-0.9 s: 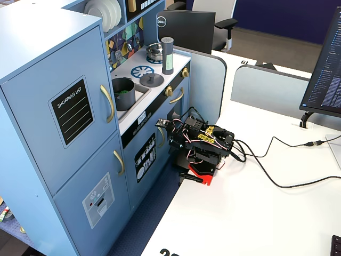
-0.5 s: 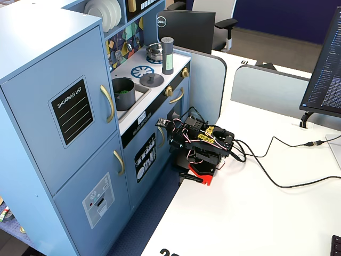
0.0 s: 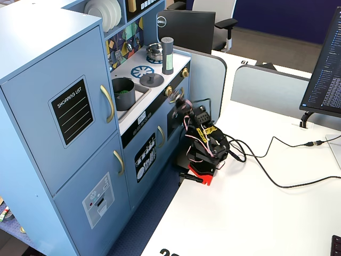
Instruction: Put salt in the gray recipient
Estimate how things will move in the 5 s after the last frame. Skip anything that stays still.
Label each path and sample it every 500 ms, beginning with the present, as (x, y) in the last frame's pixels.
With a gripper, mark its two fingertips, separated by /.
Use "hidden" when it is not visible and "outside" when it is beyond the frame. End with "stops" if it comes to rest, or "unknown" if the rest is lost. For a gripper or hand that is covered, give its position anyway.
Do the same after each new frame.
gray cylindrical salt shaker: (167, 56) (167, 56) (167, 56) (167, 56) (156, 58) (143, 61) (129, 64) (115, 73) (115, 73) (115, 68) (114, 67)
black robot gripper: (172, 118)/(174, 119) (168, 72)/(180, 73) (159, 62)/(175, 59) (155, 60)/(172, 55) (145, 59)/(159, 55) (133, 58)/(145, 56) (121, 57)/(130, 58) (108, 61)/(108, 75) (109, 63)/(108, 77) (108, 56)/(107, 72) (107, 54)/(106, 71)

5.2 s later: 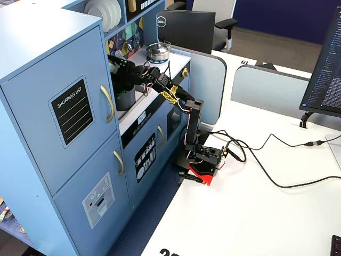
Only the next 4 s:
gray cylindrical salt shaker: (113, 68) (151, 41) (163, 48) (167, 52) (167, 56) stops
black robot gripper: (106, 55)/(106, 72) (141, 39)/(153, 38) (154, 47)/(166, 45) (157, 52)/(170, 50) (158, 56)/(170, 54) (161, 64)/(172, 59) (166, 90)/(172, 88) (161, 146)/(164, 147) (169, 153)/(172, 154)

